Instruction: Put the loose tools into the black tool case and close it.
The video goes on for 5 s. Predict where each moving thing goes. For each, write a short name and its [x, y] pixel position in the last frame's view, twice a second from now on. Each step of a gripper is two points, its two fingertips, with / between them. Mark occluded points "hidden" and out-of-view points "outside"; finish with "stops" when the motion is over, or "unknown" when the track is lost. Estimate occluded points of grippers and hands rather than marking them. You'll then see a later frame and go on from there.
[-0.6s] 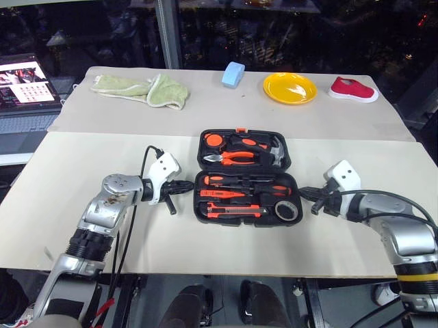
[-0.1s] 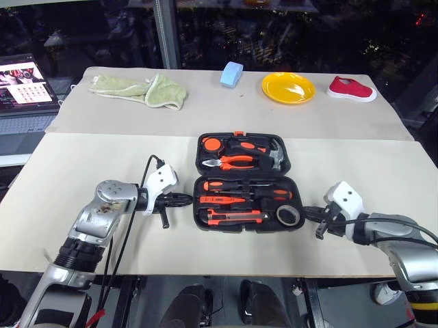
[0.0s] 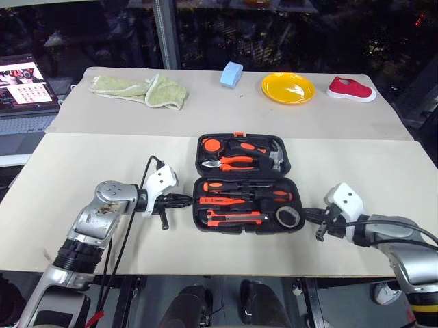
black tool case with orange latch: [246, 184] [244, 194] [242, 204] [241, 211] [241, 211] [242, 211] [242, 211] [243, 204] [247, 184] [250, 177] [248, 183]
left gripper: [193, 199]/[193, 202] [180, 202]/[182, 207] [168, 205]/[171, 213] [157, 193]/[164, 206] [171, 188]/[175, 198] [185, 183]/[187, 190] [196, 180]/[196, 183] [196, 177]/[196, 180] [198, 163]/[198, 166] [200, 157]/[201, 160] [195, 160]/[198, 166]
right gripper: [301, 210]/[300, 214] [312, 215]/[309, 220] [324, 219]/[319, 227] [335, 207]/[324, 219] [316, 198]/[309, 207] [298, 188]/[295, 194] [283, 180]/[283, 184] [285, 176]/[285, 179] [292, 161]/[292, 165] [296, 160]/[294, 163] [298, 171]/[294, 177]

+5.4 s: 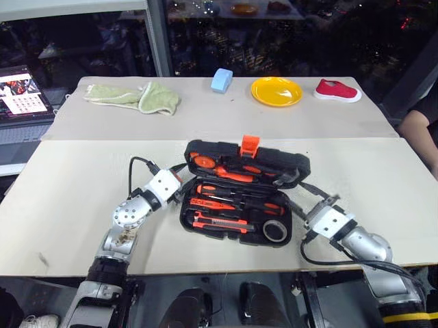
black tool case with orange latch: [242, 193] [239, 211] [246, 215] [244, 211] [246, 212] [245, 212] [246, 211] [246, 211] [246, 211] [244, 210] [241, 209]
left gripper: [188, 163]/[196, 178] [136, 161]/[157, 182] [185, 156]/[188, 165] [211, 175]/[210, 178] [209, 195]/[207, 198] [261, 210]/[259, 212] [261, 218]/[258, 220] [261, 218]/[259, 220] [262, 215]/[259, 218] [263, 213]/[260, 215] [264, 211]/[261, 213]
right gripper: [298, 182]/[286, 200] [320, 235]/[307, 268] [283, 266]/[283, 269] [274, 245]/[274, 247] [290, 217]/[289, 220] [295, 256]/[295, 258] [285, 242]/[284, 245] [280, 240]/[279, 243] [273, 245]/[273, 248] [271, 240]/[270, 243] [269, 235]/[268, 238]

